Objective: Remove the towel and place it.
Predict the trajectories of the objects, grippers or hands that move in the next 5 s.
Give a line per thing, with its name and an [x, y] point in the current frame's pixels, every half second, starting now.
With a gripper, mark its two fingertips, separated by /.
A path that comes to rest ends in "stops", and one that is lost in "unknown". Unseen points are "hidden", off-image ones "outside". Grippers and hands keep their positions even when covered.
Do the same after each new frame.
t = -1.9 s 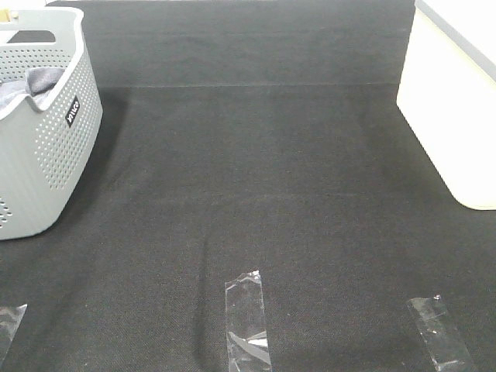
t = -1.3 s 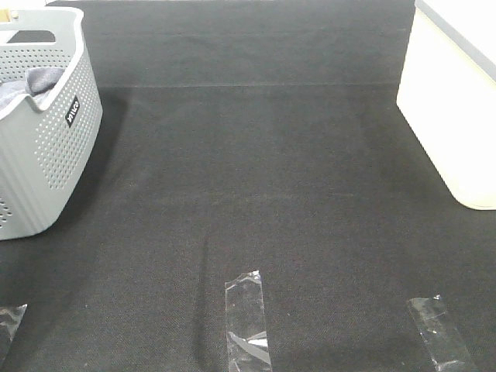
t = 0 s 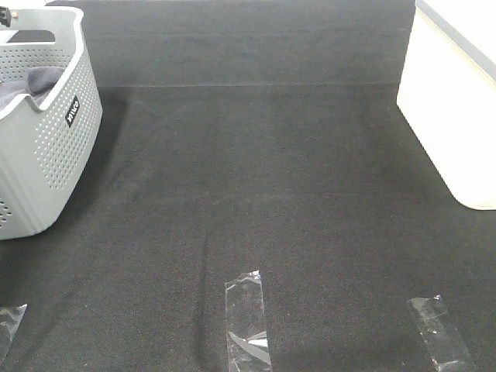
grey-purple towel: [22, 88] [22, 88] [22, 88] [22, 88] [19, 84] [22, 66] [26, 47] [38, 38] [85, 53] [142, 77] [200, 101]

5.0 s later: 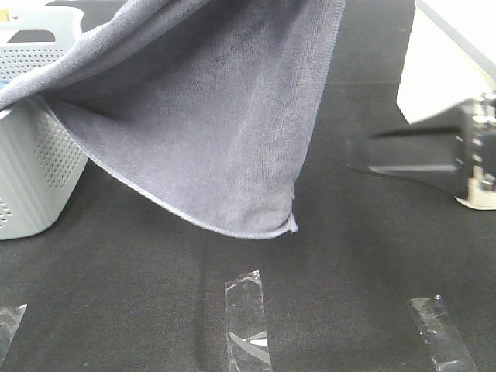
grey-purple towel: [200, 101] [199, 93] [198, 85] [195, 80] [195, 78] [200, 80] [196, 82] [208, 72] [242, 56] [260, 67] [263, 79]
right gripper: [347, 153]/[358, 146] [329, 153]/[343, 144] [312, 153]/[327, 143] [293, 163]/[313, 151] [281, 166]/[303, 154] [284, 160]/[296, 153] [290, 146]/[295, 141] [293, 133]/[297, 129] outside outside outside

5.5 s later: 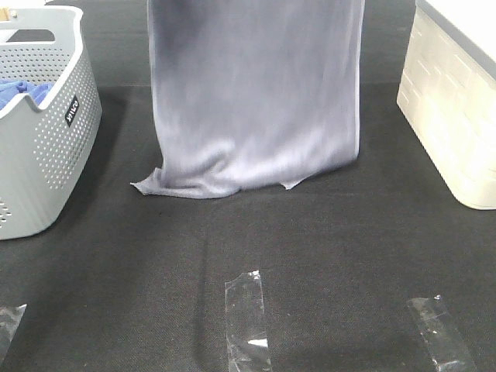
grey-purple towel: [254, 81] [260, 65] [265, 49] [272, 53] [281, 71] [289, 102] [281, 178] [270, 259] [267, 274] stops
left gripper: outside outside outside outside [155, 25]/[164, 26] [138, 67]/[150, 68] [113, 192]/[127, 193] outside outside outside outside
right gripper: outside outside outside outside [397, 13]/[404, 15] [423, 72]/[431, 75] [468, 187]/[478, 190] outside outside outside outside

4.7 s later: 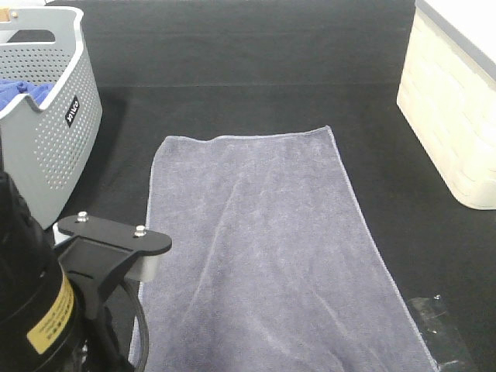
grey-purple towel: [267, 273] [267, 273] [267, 273] [267, 273] [267, 273] [267, 273] [267, 273] [269, 272] [278, 267] stops
left gripper: outside outside [82, 135]/[145, 136] [135, 103]/[188, 104] [156, 102]/[200, 105] [149, 107]/[191, 110] [146, 108]/[188, 111] [146, 108]/[188, 111] [151, 116]/[191, 118] [157, 137]/[194, 138] [167, 148]/[191, 149]
right gripper: outside outside [406, 138]/[445, 147] [367, 95]/[400, 99] [328, 103]/[353, 104] [316, 126]/[337, 126] [321, 142]/[334, 140] [329, 143]/[335, 142] [350, 130]/[354, 130] [356, 127]/[361, 126] [357, 127]/[361, 126]

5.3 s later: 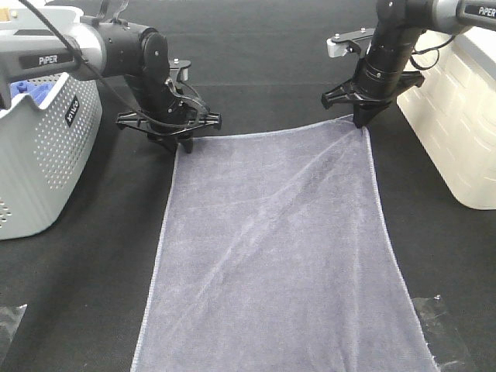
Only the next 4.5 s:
grey-purple towel: [281, 265] [280, 257] [277, 236] [277, 231] [277, 226] [277, 226] [277, 227] [278, 230] [279, 234] [279, 234]
left gripper: [174, 151]/[188, 152] [185, 127]/[190, 127] [192, 72]/[198, 72] [184, 64]/[189, 64] [176, 55]/[181, 57] [179, 49]/[183, 51] [184, 43]/[188, 45] [180, 55]/[188, 55] [165, 53]/[188, 51] outside
right gripper: [357, 127]/[361, 126] [354, 115]/[359, 114] [348, 77]/[353, 76] [335, 74]/[339, 74] [321, 72]/[326, 73] [318, 65]/[324, 66] [318, 57]/[325, 57] [318, 53]/[329, 53] [323, 49]/[343, 48] [328, 27]/[374, 21]

